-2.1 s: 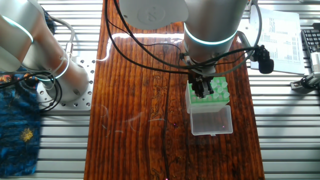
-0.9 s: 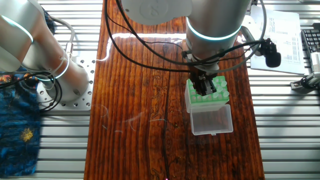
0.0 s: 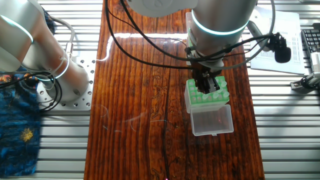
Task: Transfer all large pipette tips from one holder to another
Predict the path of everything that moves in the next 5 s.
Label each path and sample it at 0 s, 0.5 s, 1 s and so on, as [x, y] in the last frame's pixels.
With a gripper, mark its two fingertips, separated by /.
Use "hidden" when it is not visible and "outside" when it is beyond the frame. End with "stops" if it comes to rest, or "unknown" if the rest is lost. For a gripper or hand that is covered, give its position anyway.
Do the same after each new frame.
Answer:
large clear pipette tip: [198, 97] [198, 95] [199, 92] [199, 88] [202, 80] [203, 68] [204, 55] [207, 34] [207, 25] [206, 23] [205, 22]
gripper: [199, 86]/[200, 89] [199, 83]/[200, 86] [199, 79]/[200, 82] [200, 74]/[201, 76] [202, 66]/[204, 68] [204, 51]/[206, 53] [206, 30]/[207, 33] [208, 10]/[209, 12] [205, 7]/[207, 9] stops

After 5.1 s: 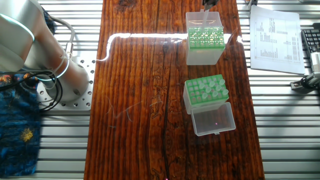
large clear pipette tip: [205, 21] [203, 21] [201, 21] [200, 21] [200, 22] [199, 24] [197, 30] [195, 38] stops
gripper: [203, 6]/[205, 8] [202, 6]/[203, 8] [200, 7]/[201, 9] [200, 7]/[201, 9] [199, 9]/[200, 11] [199, 10]/[200, 12] [198, 9]/[201, 13] [206, 27]/[209, 31] [210, 56]/[214, 61] [204, 69]/[207, 74] [202, 78]/[205, 83]

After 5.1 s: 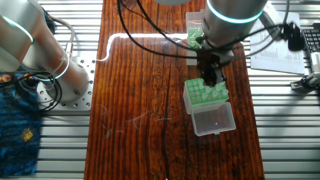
gripper: [202, 78]/[205, 83] [197, 81]/[200, 87] [197, 83]/[199, 88] [198, 82]/[200, 88] [199, 83]/[201, 88] [200, 83]/[202, 88] [201, 85]/[202, 87] [202, 85]/[204, 87] [203, 84]/[204, 86] [204, 82]/[205, 84] [206, 80]/[207, 82]

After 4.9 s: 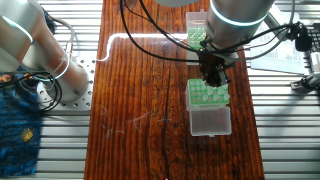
green pipette tip holder with open clear lid: [209, 106] [209, 106] [209, 106] [209, 105] [208, 105] [208, 105] [208, 103] [209, 101] stops
large clear pipette tip: [204, 90] [205, 89] [205, 86] [205, 85] [206, 85] [206, 84] [206, 80] [206, 75] [206, 72] [206, 69] [206, 61]
gripper: [206, 80]/[207, 83] [207, 78]/[208, 81] [207, 76]/[209, 78] [207, 74]/[209, 77] [208, 74]/[209, 77] [208, 73]/[209, 75] [208, 69]/[210, 72] [209, 66]/[211, 68] [208, 63]/[210, 66] [208, 58]/[210, 61] [208, 47]/[211, 49]

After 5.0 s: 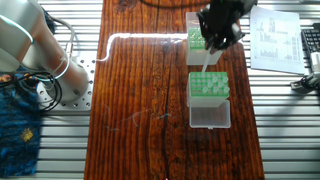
large clear pipette tip: [206, 61] [208, 46] [209, 28] [211, 17] [212, 18] [212, 18] [211, 19] [210, 19] [210, 21] [209, 27] [206, 37]
gripper: [208, 47]/[211, 49] [209, 33]/[212, 35] [208, 8]/[211, 10] [211, 4]/[213, 6] [215, 4]/[216, 6] [213, 5]/[215, 7] [211, 5]/[213, 7] [211, 6]/[213, 8] [211, 7]/[213, 9] [211, 10]/[212, 12] [210, 11]/[213, 15]

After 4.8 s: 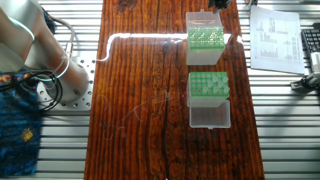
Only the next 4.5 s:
gripper: [210, 9]/[213, 13] [211, 23]/[215, 27] [216, 53]/[221, 57] [214, 63]/[219, 66] [212, 71]/[217, 74] [212, 73]/[217, 77] stops

